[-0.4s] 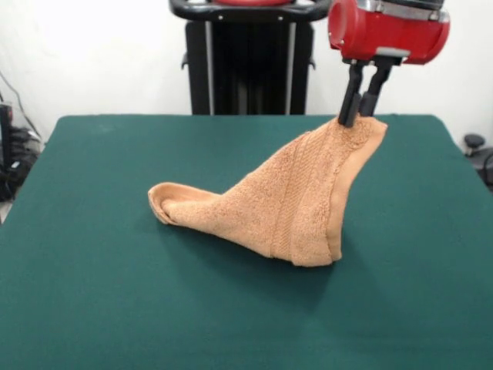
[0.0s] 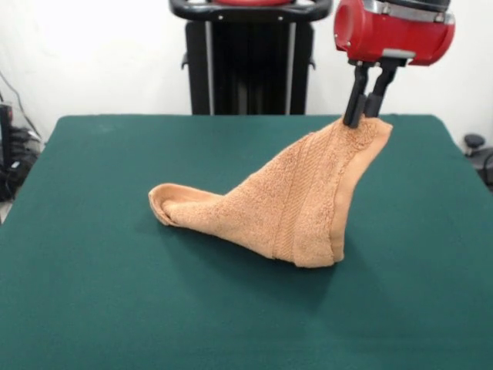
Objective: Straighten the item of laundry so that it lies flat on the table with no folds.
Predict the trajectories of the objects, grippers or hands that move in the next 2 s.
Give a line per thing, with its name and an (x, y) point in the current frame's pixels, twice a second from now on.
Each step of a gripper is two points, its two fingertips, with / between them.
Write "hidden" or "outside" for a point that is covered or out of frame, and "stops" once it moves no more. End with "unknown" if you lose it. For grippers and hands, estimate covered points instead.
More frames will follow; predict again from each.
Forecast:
peach towel: (285, 200) (289, 200) (317, 209) (324, 218) (324, 219)
gripper: (366, 128)/(366, 128) (374, 128)/(374, 128) (415, 136)/(415, 136) (423, 151)/(423, 151) (425, 153)/(425, 153)

